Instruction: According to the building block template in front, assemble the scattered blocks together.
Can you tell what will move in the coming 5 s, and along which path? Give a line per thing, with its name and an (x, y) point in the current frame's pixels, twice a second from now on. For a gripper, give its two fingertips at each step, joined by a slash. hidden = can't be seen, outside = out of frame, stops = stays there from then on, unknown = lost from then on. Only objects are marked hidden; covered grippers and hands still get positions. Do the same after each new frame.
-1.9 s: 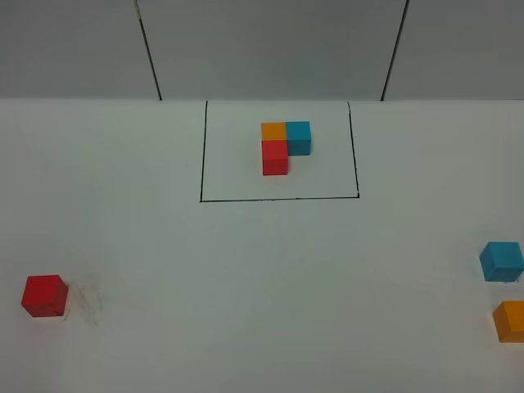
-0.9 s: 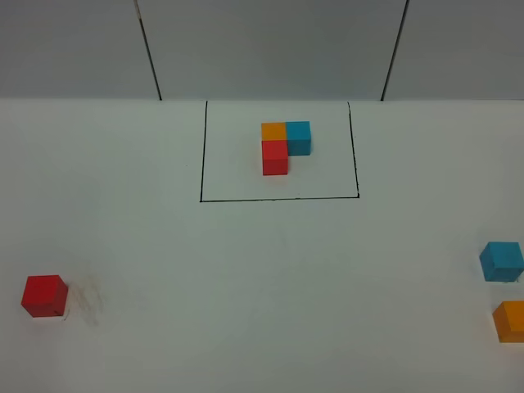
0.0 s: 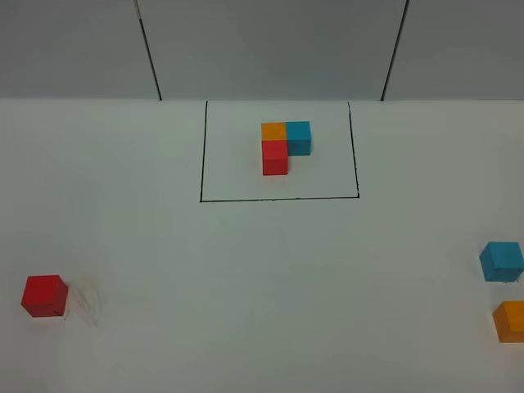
left gripper: outside outside outside outside outside (25, 309)/(0, 314) (37, 302)/(0, 307) (55, 298)/(1, 301) (67, 298)/(6, 305) (71, 300)/(14, 308) (65, 302)/(23, 306)

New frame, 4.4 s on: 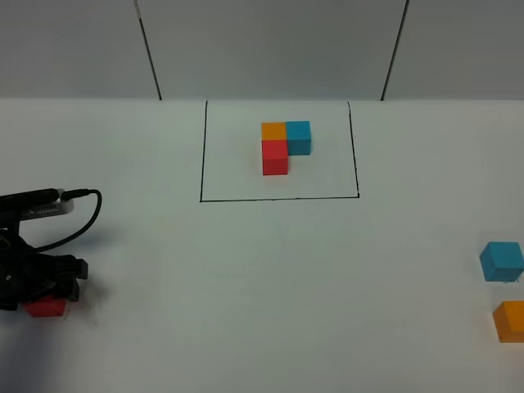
red cube: (45, 296) (45, 296) (51, 282) (78, 294) (106, 305) (125, 289) (145, 273) (176, 271) (204, 274) (219, 271) (229, 271)
left gripper: (73, 299)/(12, 308) (65, 303)/(22, 308) (71, 290)/(28, 291) (91, 312)/(62, 289) (111, 333)/(97, 286) (129, 316)/(117, 270) (148, 298)/(138, 254) (178, 294)/(171, 253) (207, 295)/(202, 257) (222, 292)/(218, 256) (232, 291)/(228, 256)

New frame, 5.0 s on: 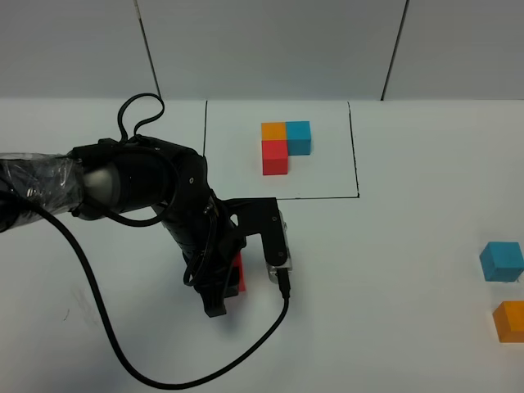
red cube: (229, 271) (228, 286) (230, 286) stops
left gripper: (232, 291)/(228, 256) (231, 306)/(227, 271) (232, 305)/(228, 271) (237, 308)/(229, 266) (242, 309)/(231, 261) (249, 296)/(236, 248) (241, 269)/(230, 222) (237, 252)/(209, 218) (214, 225)/(166, 217) (129, 204)/(91, 207) (28, 204)/(15, 208)

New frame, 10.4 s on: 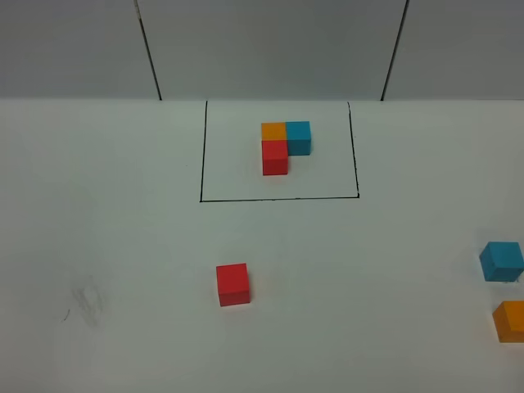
right gripper: outside outside outside outside outside outside outside outside outside (513, 321)/(522, 319) (501, 326)/(522, 325)

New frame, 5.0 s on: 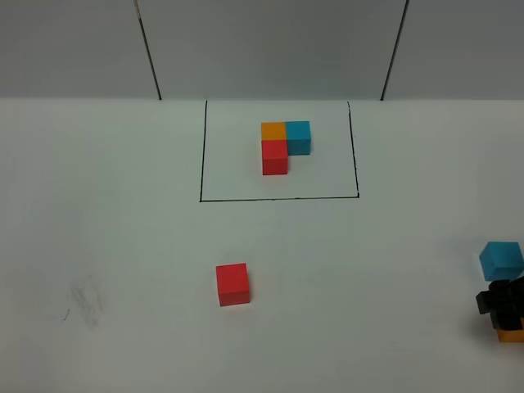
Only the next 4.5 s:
orange cube: (514, 321) (514, 321) (514, 321) hidden hidden hidden (522, 244) (509, 238) (499, 240) (460, 208)
right gripper: (499, 327)/(522, 325) (493, 329)/(522, 327) (492, 331)/(522, 329) outside outside outside (518, 250)/(522, 236) (504, 260)/(522, 222) (498, 262)/(508, 222) (461, 230)/(465, 189)

